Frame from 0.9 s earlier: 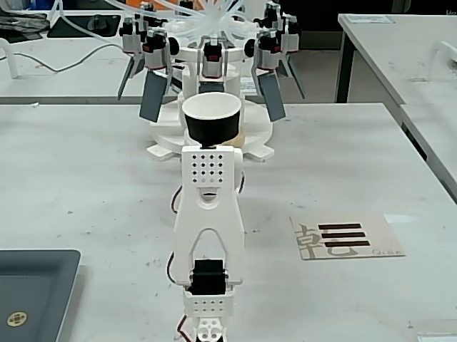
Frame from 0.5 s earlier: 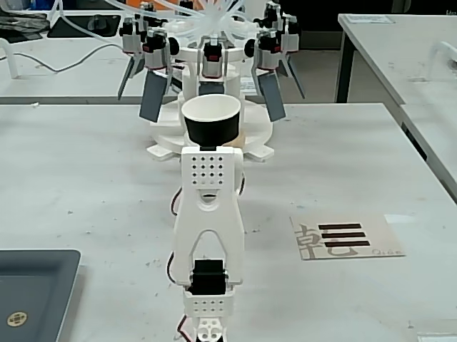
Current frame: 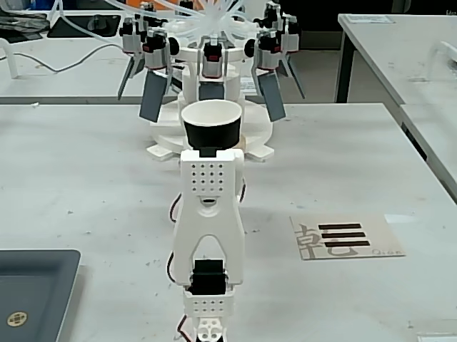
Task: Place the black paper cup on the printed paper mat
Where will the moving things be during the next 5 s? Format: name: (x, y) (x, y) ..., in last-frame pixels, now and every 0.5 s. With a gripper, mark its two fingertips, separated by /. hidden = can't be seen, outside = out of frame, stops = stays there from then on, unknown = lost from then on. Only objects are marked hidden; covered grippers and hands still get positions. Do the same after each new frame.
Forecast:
black paper cup: (212, 139) (211, 150) (214, 160) (240, 159) (284, 168) (321, 164) (337, 175) (342, 189) (344, 199) stops
gripper: (216, 137)/(216, 140) (215, 147)/(215, 150) (215, 159)/(215, 162) (239, 158)/(238, 161) (286, 167)/(285, 170) (323, 163)/(322, 165) (339, 172)/(338, 175) (346, 186)/(345, 189) (345, 190)/(342, 199) (363, 196)/(354, 229) (358, 190)/(350, 233)

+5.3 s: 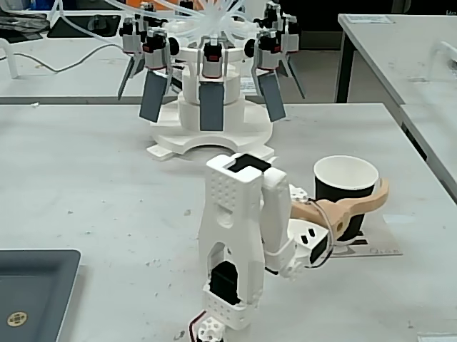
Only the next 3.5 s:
gripper: (350, 182)/(344, 224) (319, 165)/(316, 199) (273, 139)/(272, 160) (225, 147)/(224, 164) (218, 142)/(218, 159) (217, 123)/(216, 138) (216, 118)/(215, 125) (216, 118)/(216, 122)

